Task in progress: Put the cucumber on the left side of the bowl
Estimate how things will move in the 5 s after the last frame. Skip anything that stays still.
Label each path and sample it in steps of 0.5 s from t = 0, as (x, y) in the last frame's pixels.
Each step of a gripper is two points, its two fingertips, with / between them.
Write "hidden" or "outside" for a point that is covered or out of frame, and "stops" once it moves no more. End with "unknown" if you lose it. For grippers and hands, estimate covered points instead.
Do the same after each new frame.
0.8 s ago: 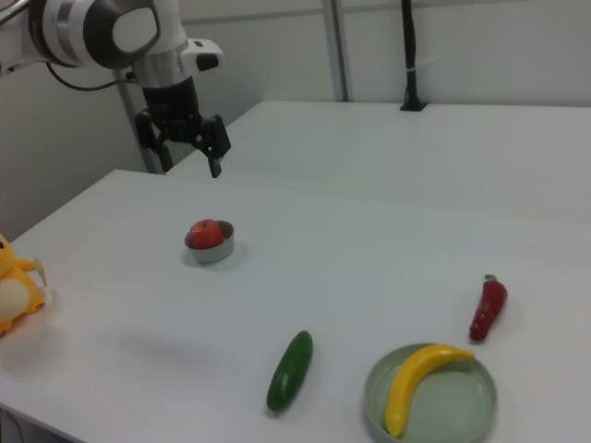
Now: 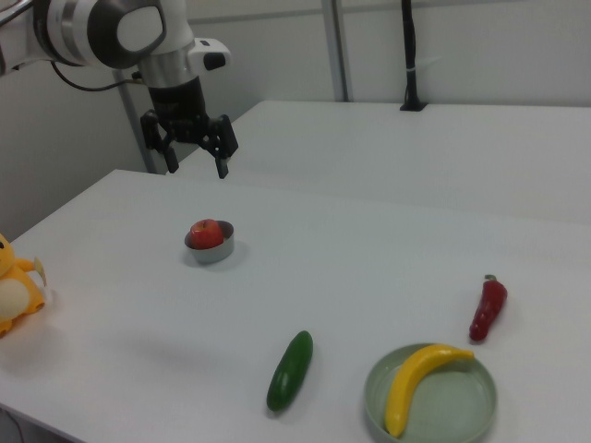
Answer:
green cucumber: (290, 371) (290, 371) (290, 371) (290, 371) (290, 371) (290, 371) (286, 366) (251, 306) (216, 245) (193, 225) (175, 221)
black robot gripper: (174, 172)/(223, 177) (203, 222)/(254, 226) (233, 272)/(285, 275) (258, 317)/(310, 318) (263, 342)/(311, 342) (269, 366)/(312, 365) (274, 362)/(300, 362) (240, 302)/(265, 300) (205, 241)/(230, 238) (184, 221)/(205, 218) (167, 216)/(185, 214)

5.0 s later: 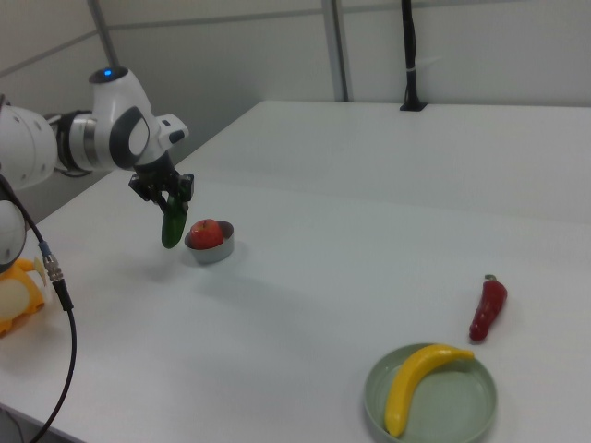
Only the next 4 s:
green cucumber: (175, 221) (176, 230) (177, 239) (178, 245) stops
black robot gripper: (167, 216)/(185, 214) (164, 221)/(187, 220) (161, 226)/(190, 226) (156, 216)/(189, 217) (149, 187)/(185, 189) (143, 158)/(181, 161) (148, 153)/(188, 158) (159, 161)/(201, 169) (170, 170)/(213, 180)

